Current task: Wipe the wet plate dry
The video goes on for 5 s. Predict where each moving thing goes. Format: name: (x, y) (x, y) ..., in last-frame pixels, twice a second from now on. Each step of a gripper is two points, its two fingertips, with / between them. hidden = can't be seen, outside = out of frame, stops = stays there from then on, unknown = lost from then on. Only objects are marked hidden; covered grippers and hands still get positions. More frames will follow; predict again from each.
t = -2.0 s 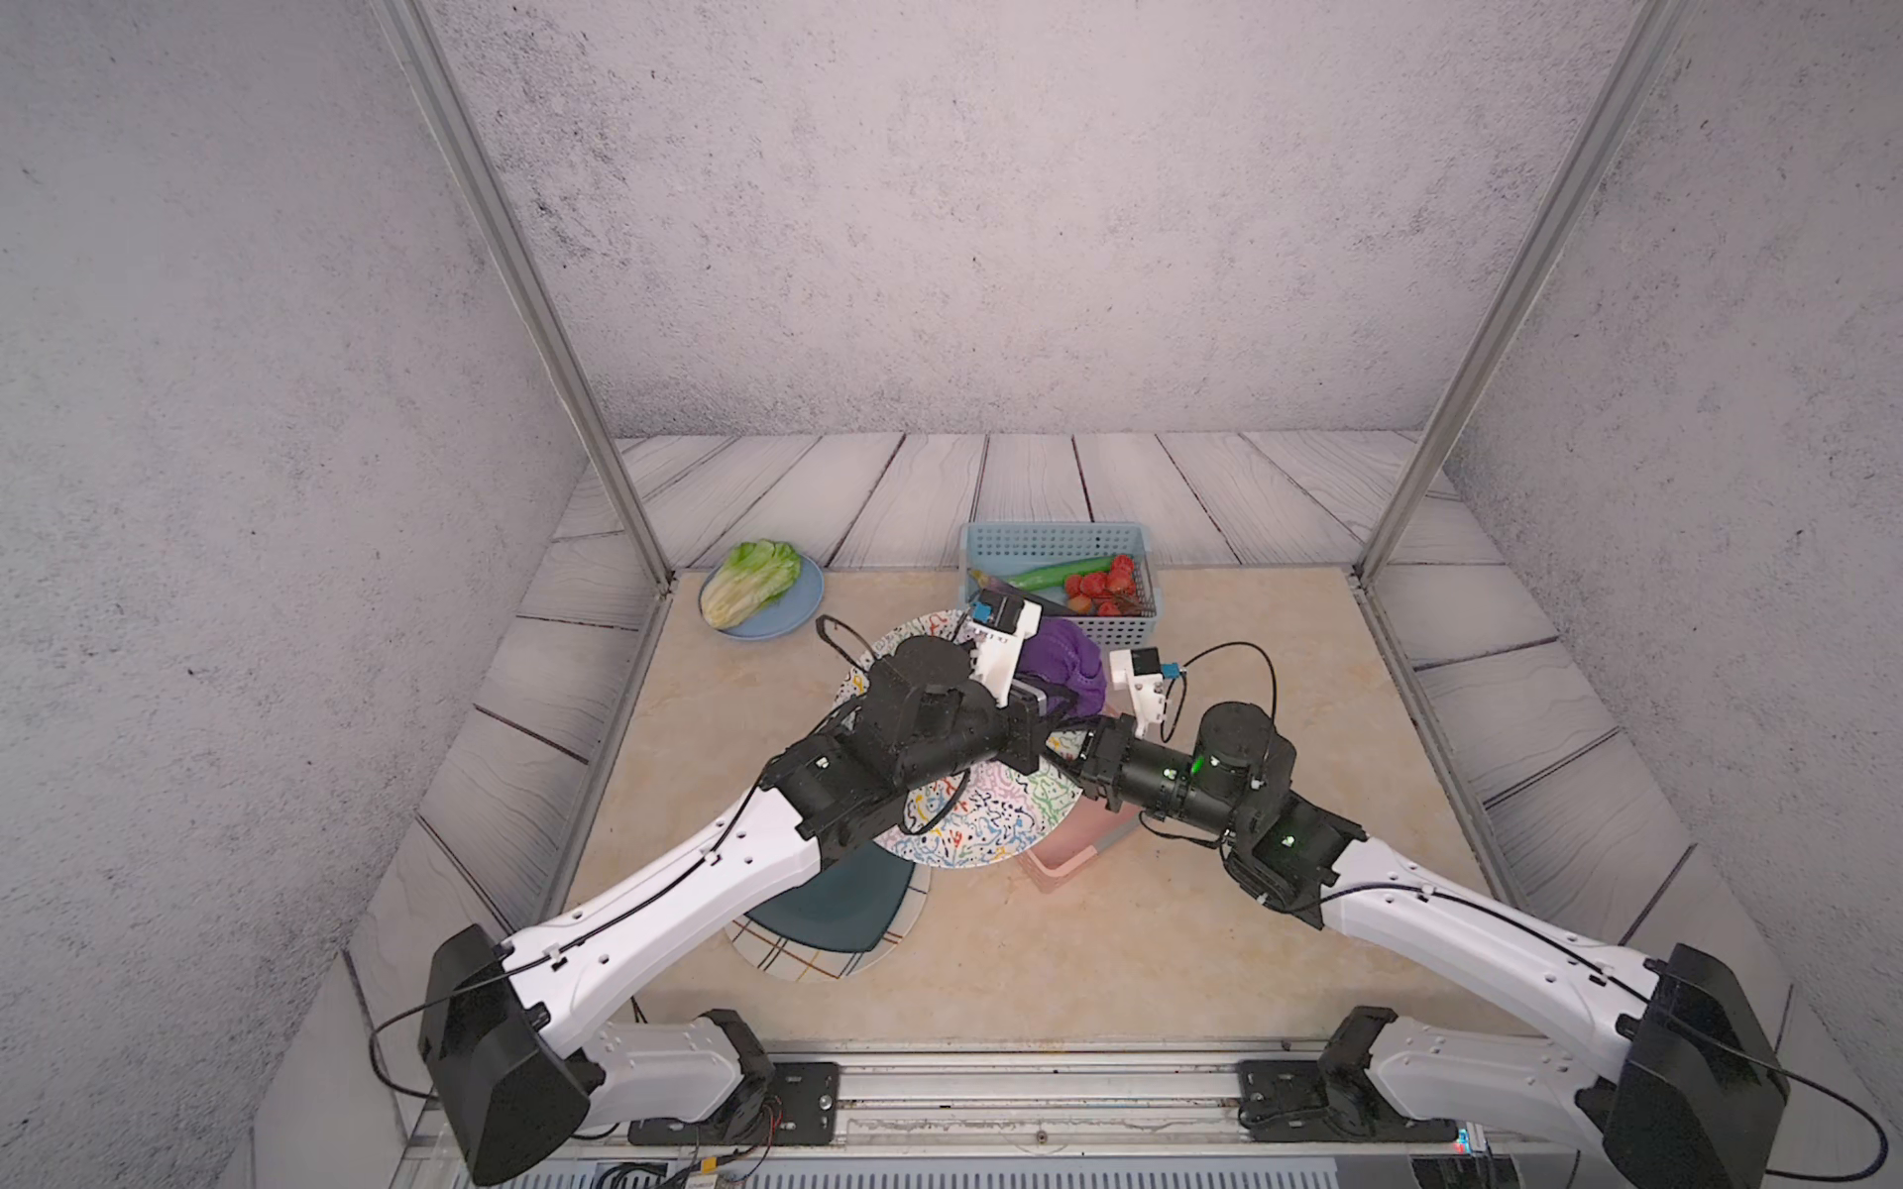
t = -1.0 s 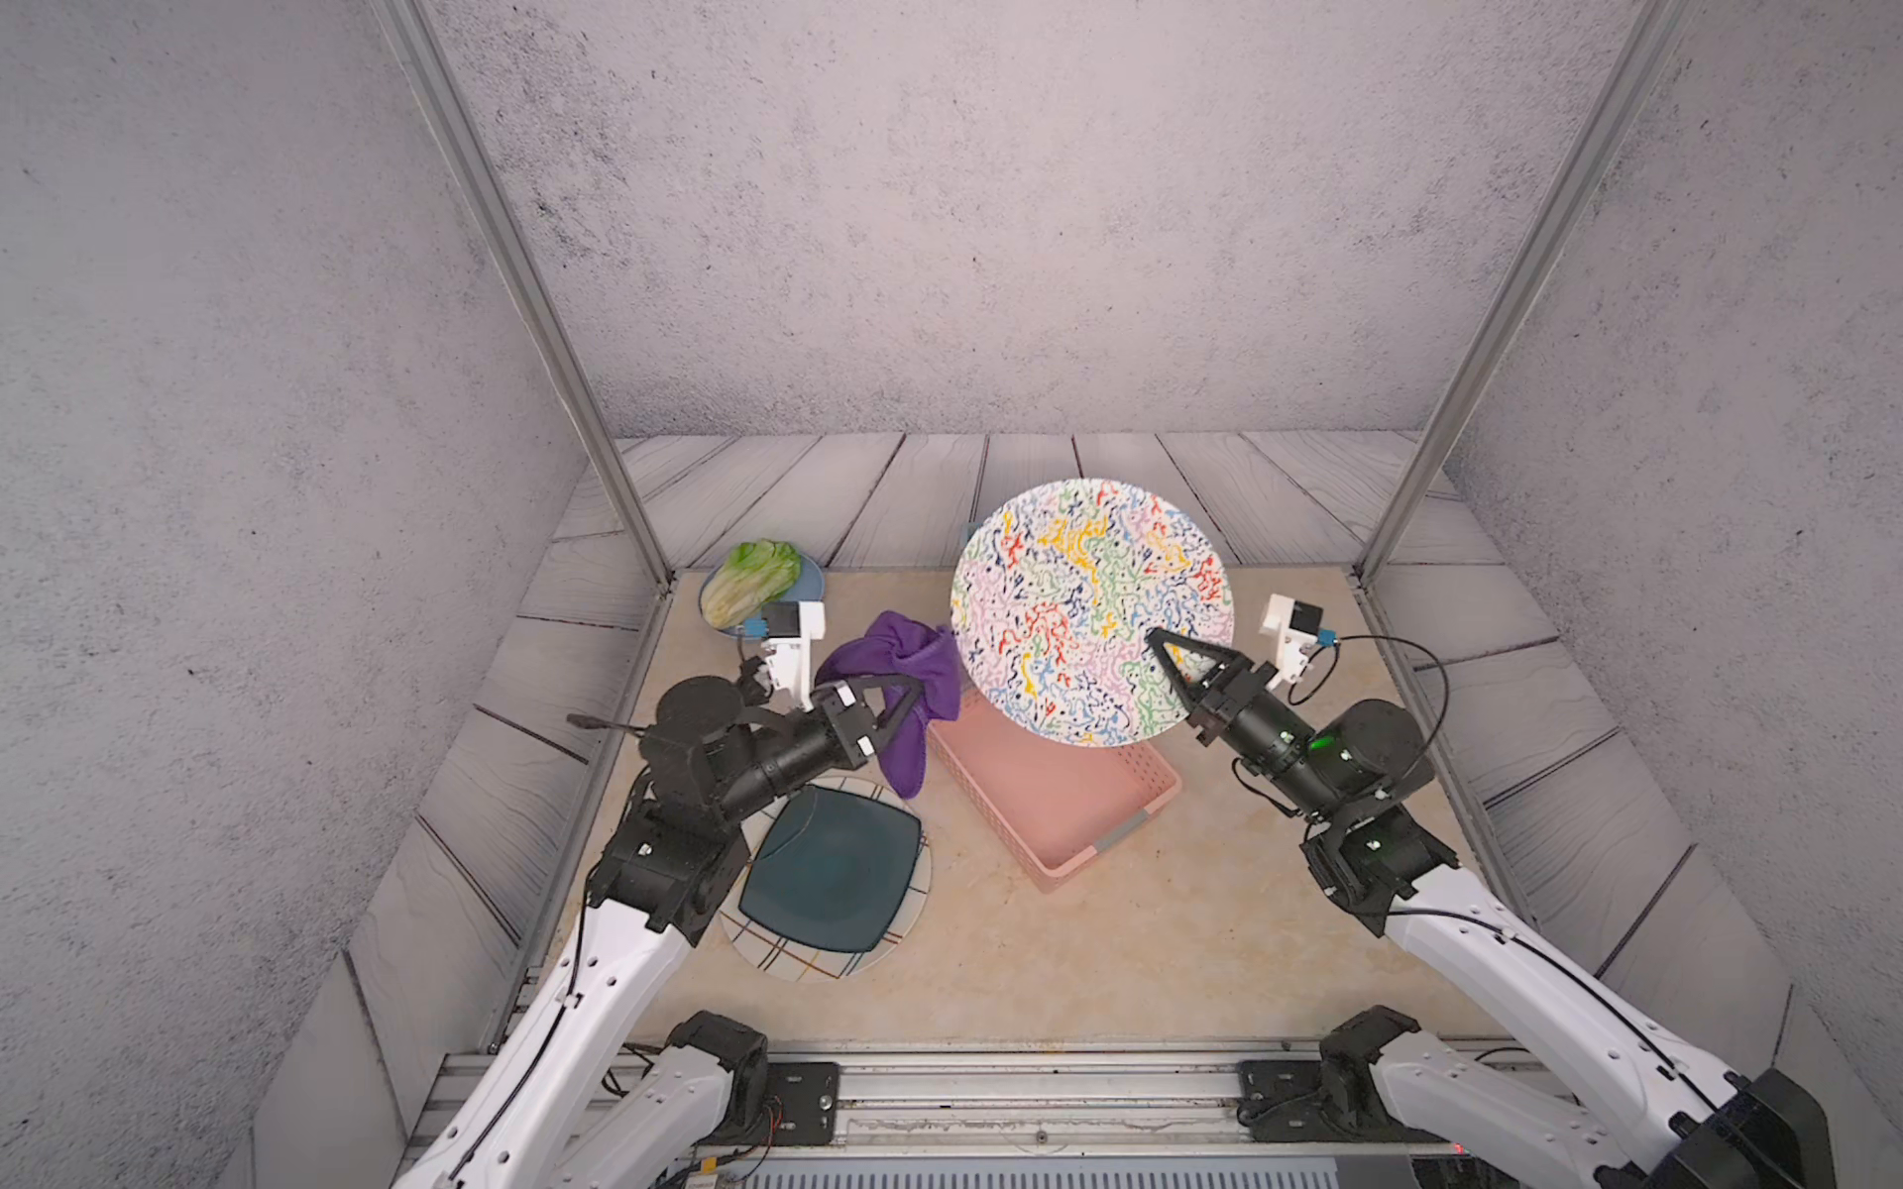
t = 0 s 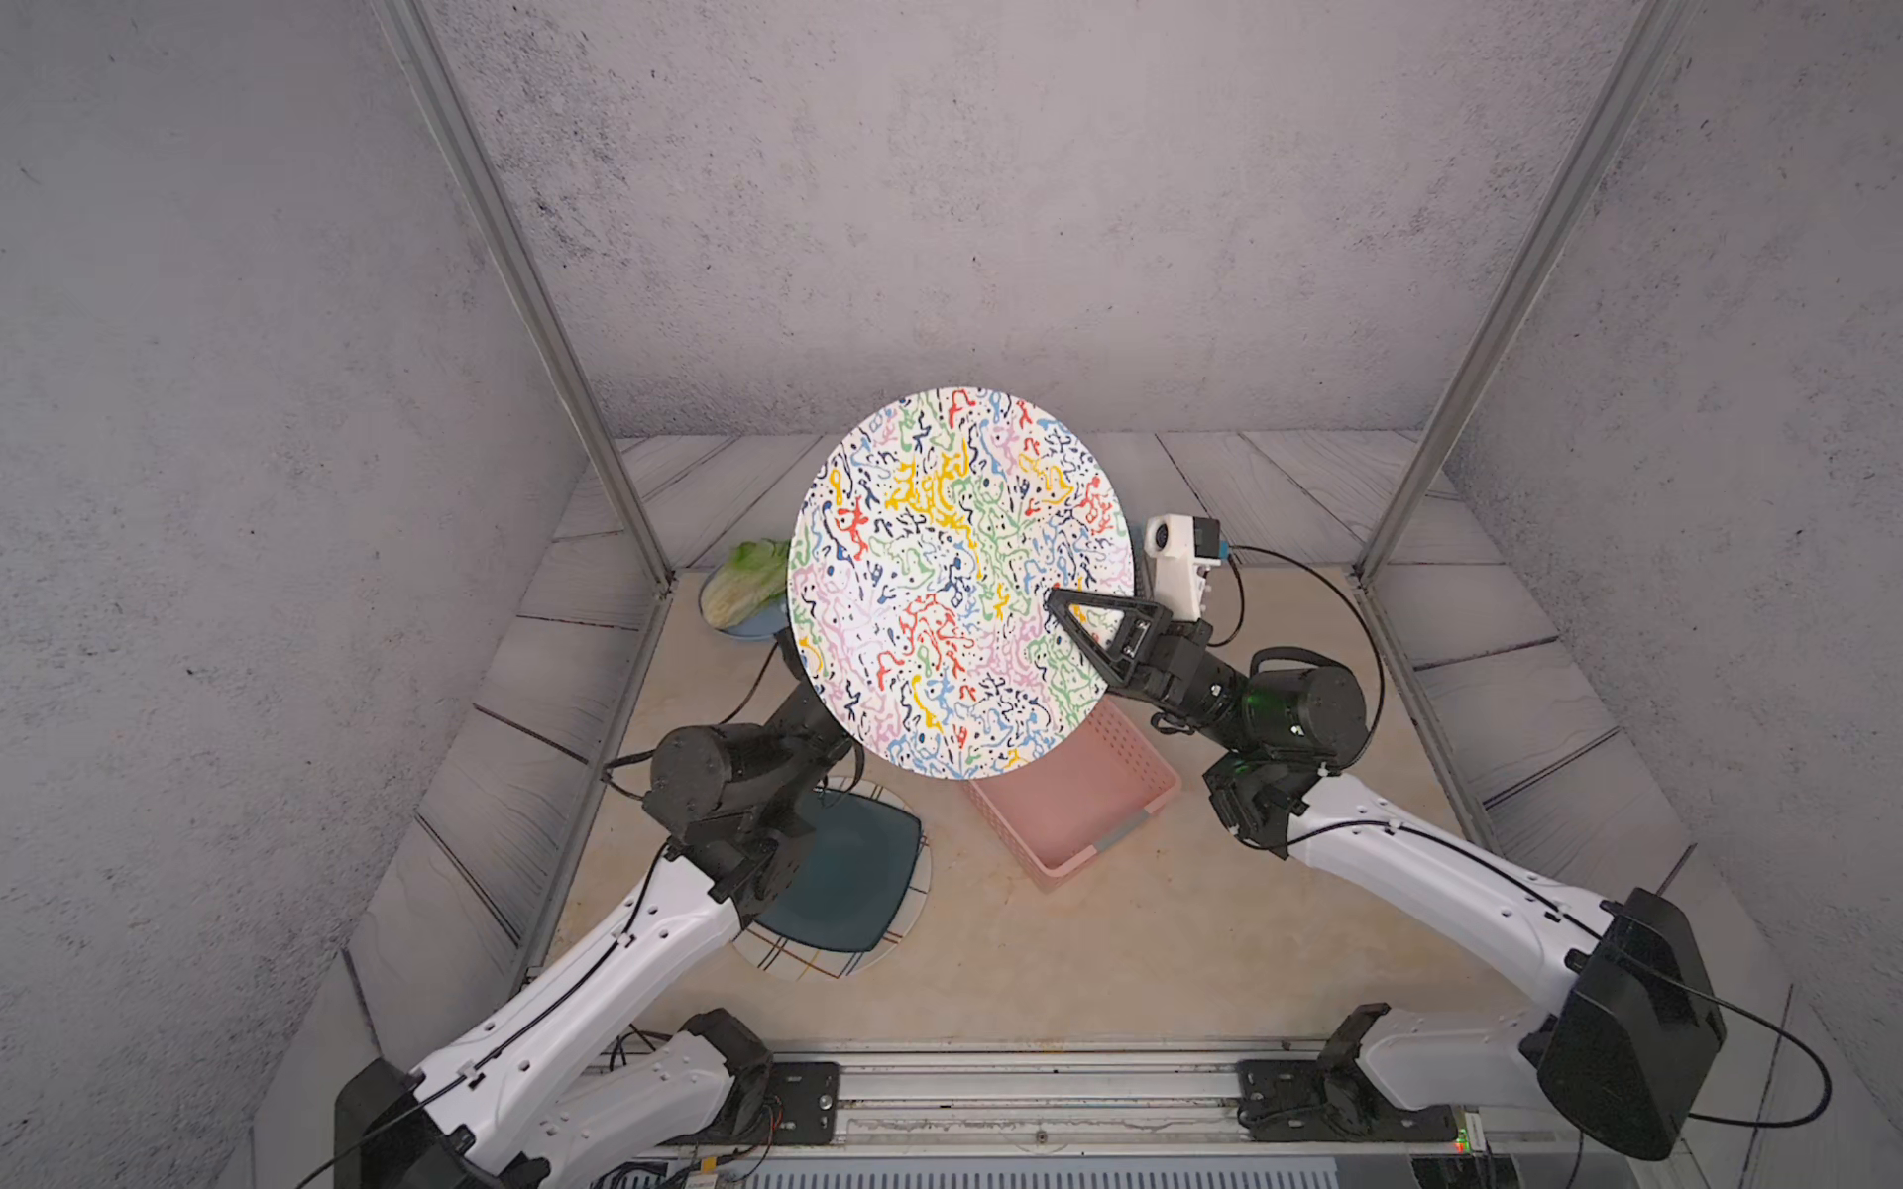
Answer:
multicolored patterned plate: (960, 583) (950, 606) (1033, 503) (980, 609) (936, 735) (963, 670) (1008, 649) (1053, 651) (1070, 580) (1065, 533) (1057, 493)
purple cloth: hidden hidden (1000, 672) (883, 672) (931, 662) (1003, 739) (977, 721) (927, 674) (909, 635) (967, 633) (1010, 671)
robot's left gripper: (947, 574)/(939, 570) (988, 530)/(980, 525) (999, 618)/(993, 614) (841, 644)/(845, 642) (915, 643)/(924, 645) (1022, 762)/(1029, 766) (898, 652)/(905, 653) (943, 675)/(949, 676) (902, 547)/(898, 543) (1006, 593)/(1000, 590) (1034, 571)/(1028, 567)
robot's right gripper: (1053, 595)/(1049, 595) (1045, 631)/(1041, 631) (1145, 515)/(1142, 515) (1057, 621)/(1057, 622) (991, 738)/(992, 737) (1042, 666)/(1043, 667) (1018, 714)/(1019, 714) (1104, 663)/(1104, 664) (1144, 616)/(1140, 616) (1133, 562)/(1128, 561) (1089, 586)/(1084, 585)

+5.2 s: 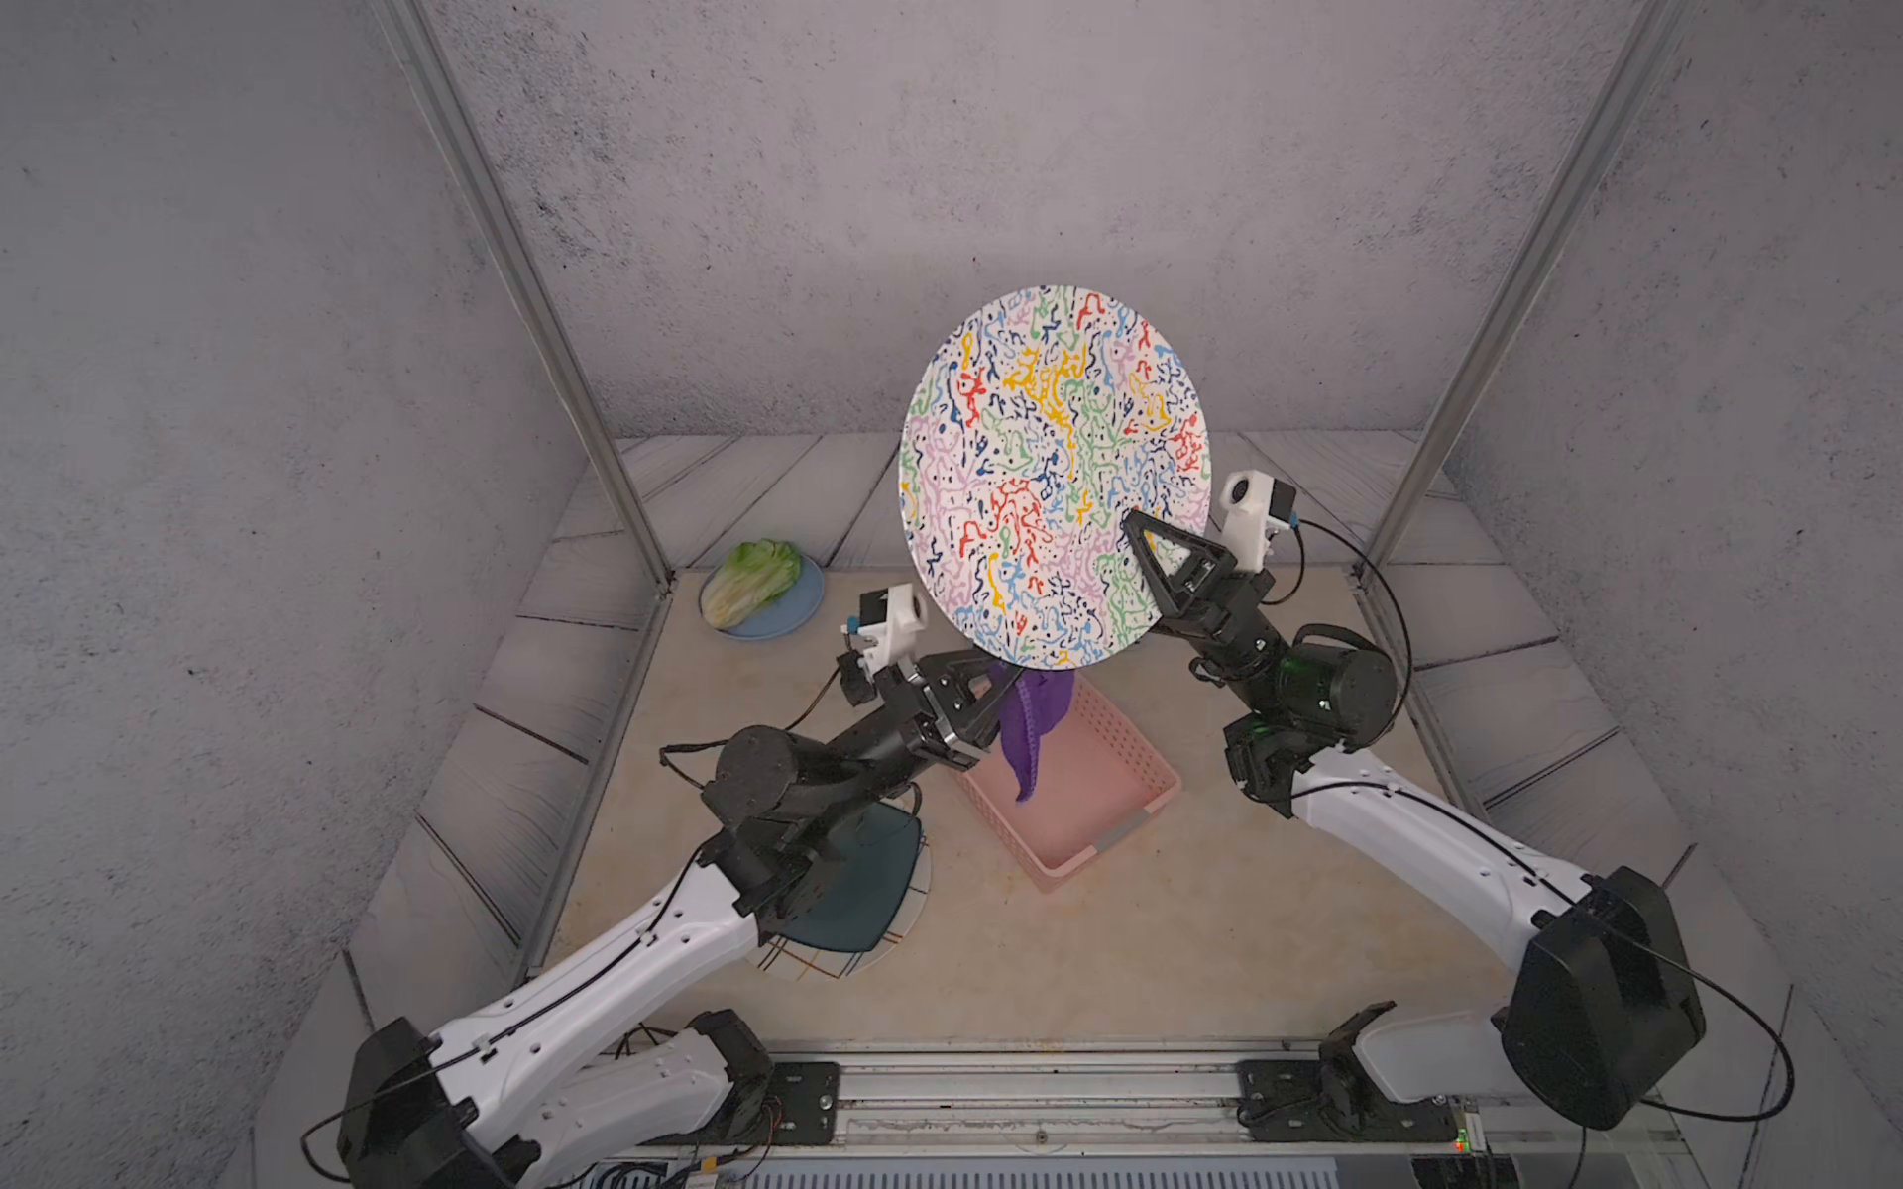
multicolored patterned plate: (1053, 476) (1010, 569) (975, 662) (958, 706) (972, 664) (1002, 587) (1004, 560) (1007, 531) (1019, 512) (948, 677) (879, 814)
purple cloth: (1029, 693) (931, 678) (935, 684) (940, 677) (944, 664) (977, 662) (996, 660) hidden (966, 683) (867, 688) (790, 696)
robot's left gripper: (1034, 649)/(1031, 646) (894, 648)/(901, 648) (945, 635)/(953, 638) (983, 733)/(990, 737) (840, 611)/(843, 608) (955, 568)/(950, 562) (972, 555)/(966, 550) (1021, 559)/(1014, 555) (936, 628)/(934, 626) (820, 650)/(827, 651) (807, 683)/(816, 684)
robot's right gripper: (1129, 517)/(1125, 517) (1077, 582)/(1076, 583) (993, 725)/(993, 724) (1027, 670)/(1028, 670) (1116, 701)/(1115, 701) (1084, 621)/(1081, 621) (1131, 550)/(1127, 550) (1076, 557)/(1071, 555) (1149, 503)/(1146, 504) (1032, 685)/(1033, 686) (930, 799)/(933, 799)

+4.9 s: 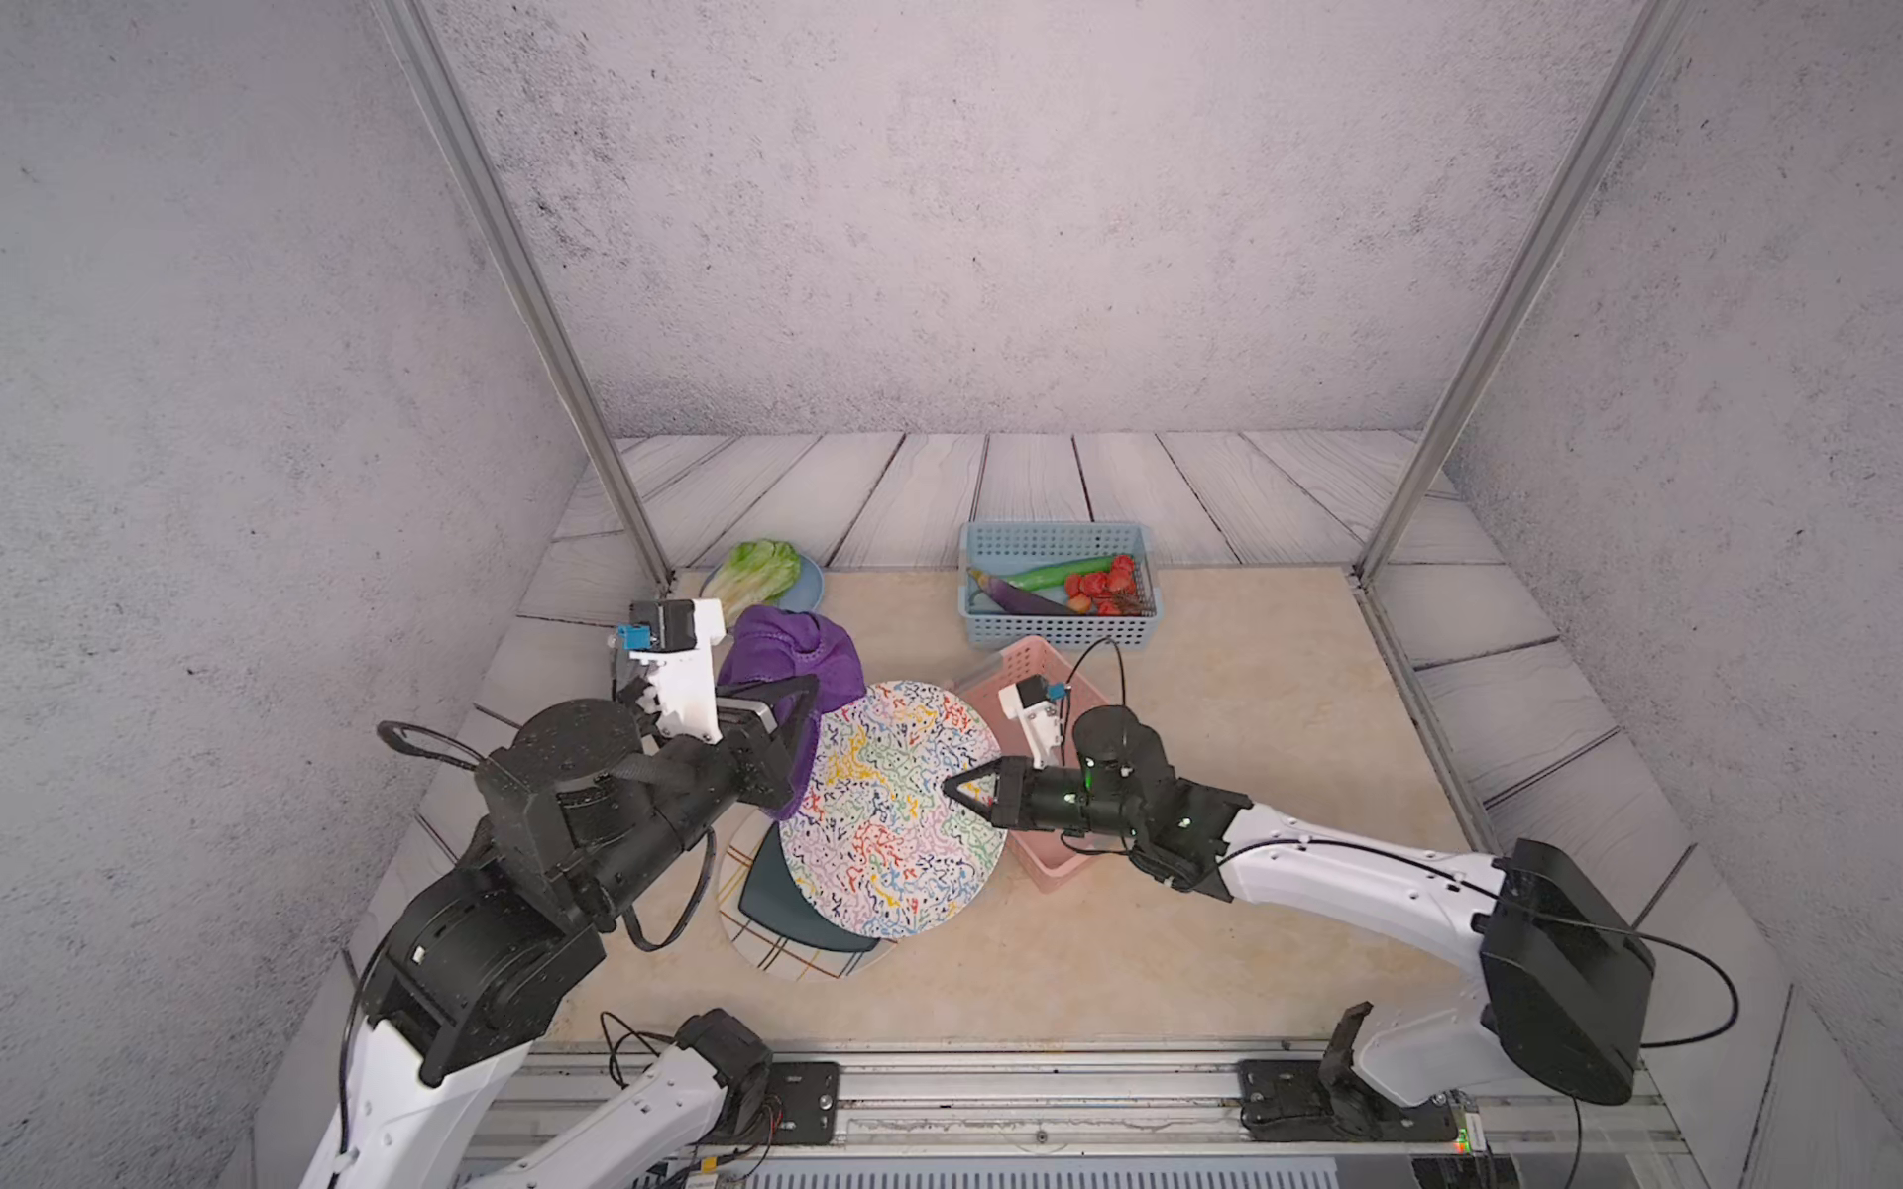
multicolored patterned plate: (892, 809) (837, 831) (833, 842) (836, 862) stops
purple cloth: (788, 693) (795, 705) (798, 708) (803, 713) (812, 722) (812, 707) (830, 672) (840, 694) (839, 713) stops
robot's left gripper: (804, 678)/(813, 679) (810, 691)/(819, 692) (812, 695)/(820, 696) (818, 698)/(827, 699) (824, 708)/(833, 708) (825, 689)/(834, 689) (835, 655)/(843, 653) (841, 672)/(860, 667) (819, 676)/(888, 655) (742, 679)/(826, 664) (720, 729)/(806, 716)
robot's right gripper: (944, 788)/(947, 789) (881, 810)/(884, 811) (875, 821)/(885, 823) (884, 856)/(911, 858) (892, 883)/(937, 880) (922, 855)/(969, 847) (1072, 774)/(1139, 762) (1143, 763)/(1220, 755) (1171, 739)/(1247, 744) (1246, 698)/(1325, 723) (1288, 724)/(1367, 748)

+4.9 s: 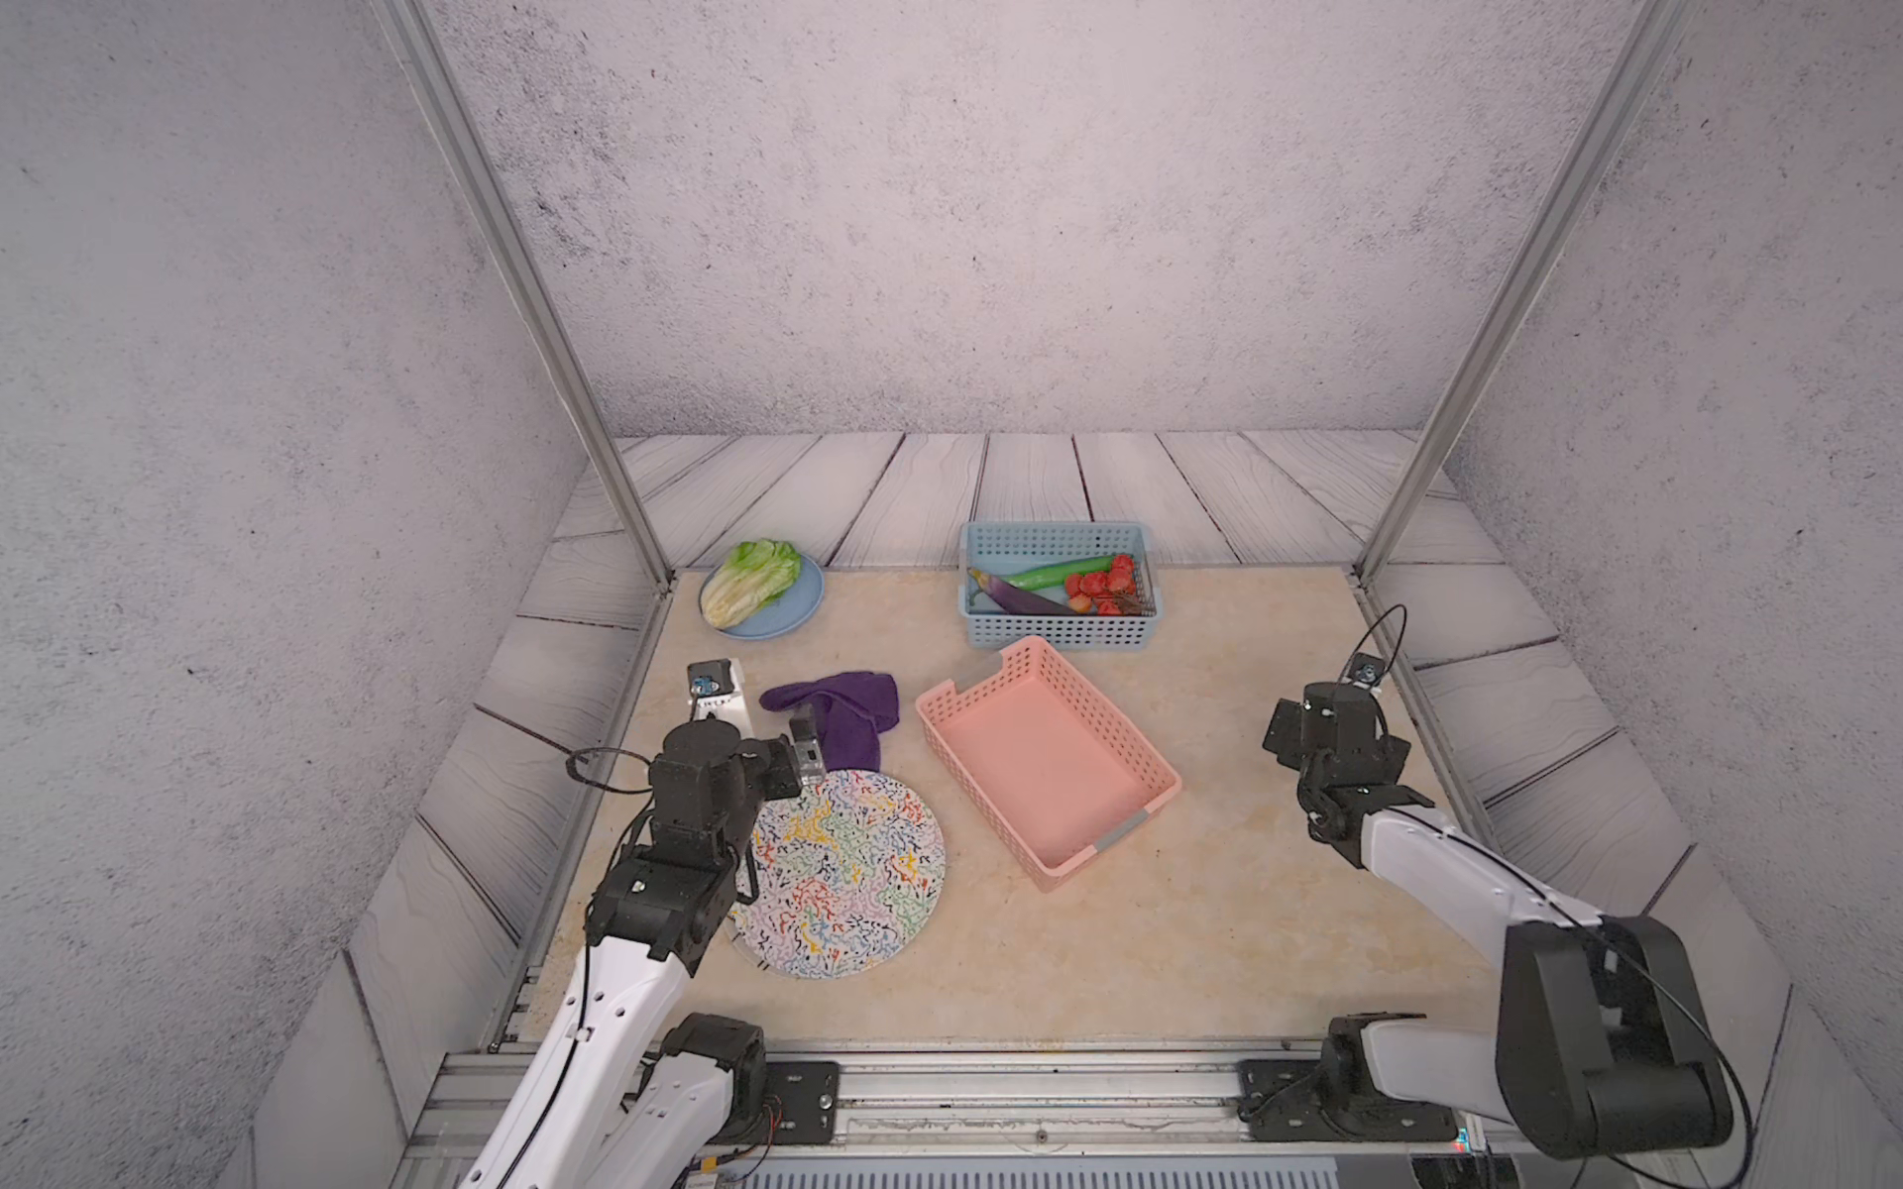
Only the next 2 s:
robot's left gripper: (722, 724)/(808, 711) (711, 741)/(797, 727) (709, 755)/(790, 747) (711, 723)/(785, 716) (731, 736)/(803, 732)
robot's right gripper: (1295, 714)/(1375, 742) (1263, 731)/(1339, 744) (1261, 717)/(1336, 730) stops

